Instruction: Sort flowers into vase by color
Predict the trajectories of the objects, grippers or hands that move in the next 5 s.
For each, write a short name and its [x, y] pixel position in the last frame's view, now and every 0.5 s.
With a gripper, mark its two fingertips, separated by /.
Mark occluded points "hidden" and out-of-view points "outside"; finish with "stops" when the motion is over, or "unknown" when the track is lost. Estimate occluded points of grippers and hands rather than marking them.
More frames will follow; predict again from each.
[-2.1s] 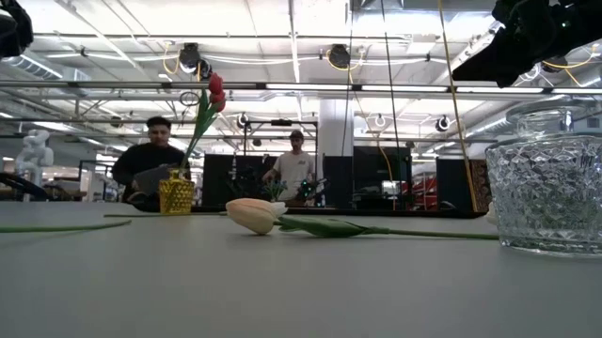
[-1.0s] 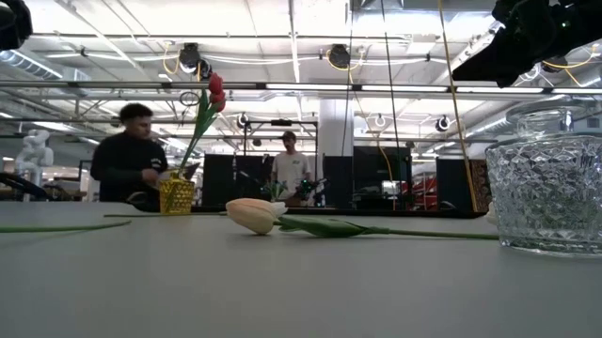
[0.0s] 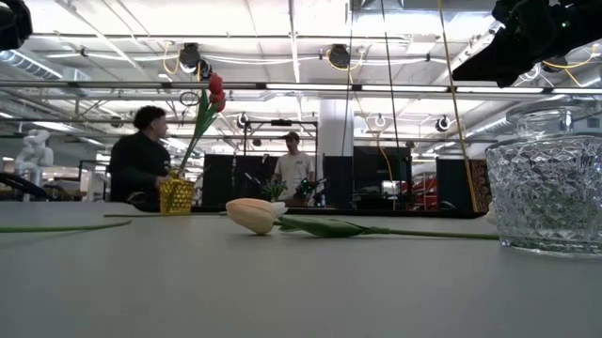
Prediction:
robot's left gripper: outside outside outside outside outside outside outside [175, 5]/outside [209, 44]/[209, 35] [237, 98]/[239, 92] [225, 117]/[230, 114]

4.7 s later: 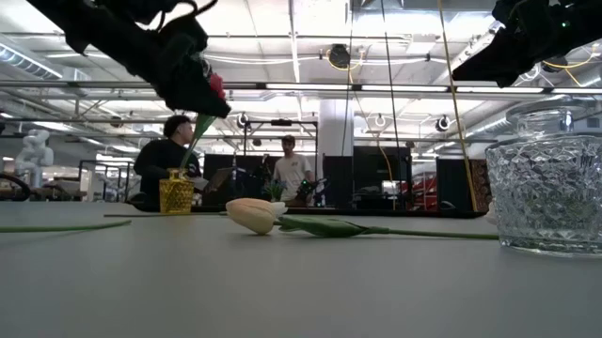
robot's left gripper: [227, 115]/[229, 110] [234, 100]/[240, 98] [234, 102]/[238, 102] [232, 106]/[236, 105] [233, 105]/[238, 102] [235, 101]/[238, 96] [235, 100]/[238, 96] [234, 101]/[238, 97] [233, 106]/[236, 102] [234, 117]/[237, 114] [235, 116]/[238, 113]
robot's right gripper: [453, 75]/[452, 79] [453, 75]/[452, 79] [453, 75]/[452, 79] [450, 69]/[450, 74] [446, 63]/[446, 70] [417, 74]/[417, 79] [390, 88]/[390, 95] [368, 69]/[367, 84] [351, 101]/[348, 112] [353, 156]/[349, 163] [340, 138]/[334, 150]

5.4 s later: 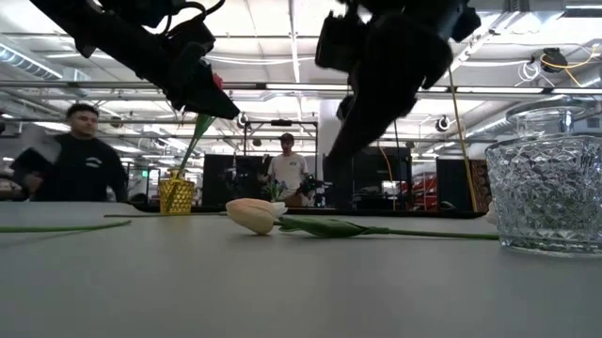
peach tulip: [334, 226] [334, 226] [334, 226] [334, 226] [335, 226] [333, 221] [328, 189] [348, 87] [420, 28] [461, 36] [441, 41]
robot's left gripper: [234, 116]/[238, 113] [235, 115]/[238, 112] [235, 114]/[238, 110] [235, 114]/[238, 110] [235, 114]/[238, 110] [235, 114]/[238, 111] [235, 114]/[238, 110] [236, 112]/[239, 108] [236, 112]/[238, 108] [235, 112]/[238, 108] [249, 85]/[252, 80]
robot's right gripper: [336, 152]/[330, 162] [334, 190]/[328, 195] [343, 227]/[337, 227] [349, 229]/[345, 230] [349, 230]/[347, 230] [351, 230]/[351, 230] [335, 190]/[335, 190] [342, 99]/[342, 99] outside [436, 1]/[436, 1] [439, 14]/[439, 14]

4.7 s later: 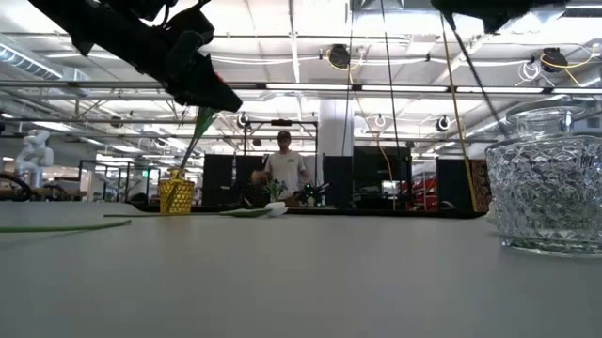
peach tulip: [461, 43] [428, 39] [395, 35] [348, 33] [292, 35] [267, 40] [264, 41] stops
robot's left gripper: [238, 108]/[241, 104] [255, 71]/[257, 65] [263, 12]/outside [263, 12]/outside [262, 13]/[257, 1] [262, 6]/outside outside outside outside outside outside
robot's right gripper: [441, 6]/[441, 6] [435, 14]/[435, 14] [406, 16]/[406, 16] [342, 15]/[342, 15] [284, 7]/[284, 7] [258, 11]/[258, 11] [256, 18]/[256, 18] stops

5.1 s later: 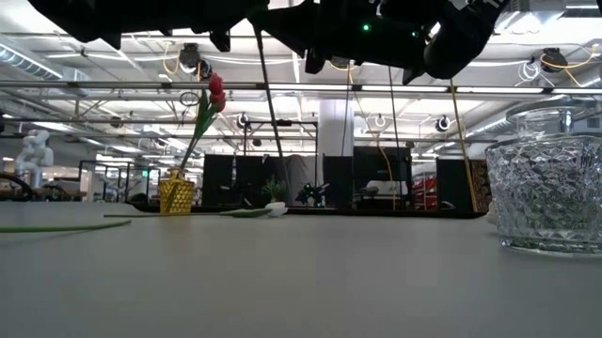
peach tulip: [261, 43] [238, 34] [203, 29] [152, 32] [120, 35] [122, 39] [89, 35] [45, 29] [2, 23] hidden hidden
robot's left gripper: outside [258, 7]/[258, 6] [221, 12]/[220, 12] outside outside outside outside outside outside outside outside
robot's right gripper: [256, 18]/[256, 18] [255, 24]/[256, 27] [255, 22]/[256, 28] [254, 63]/[255, 69] [341, 23]/[338, 29] outside [489, 19]/[480, 27] [487, 35]/[478, 43] stops

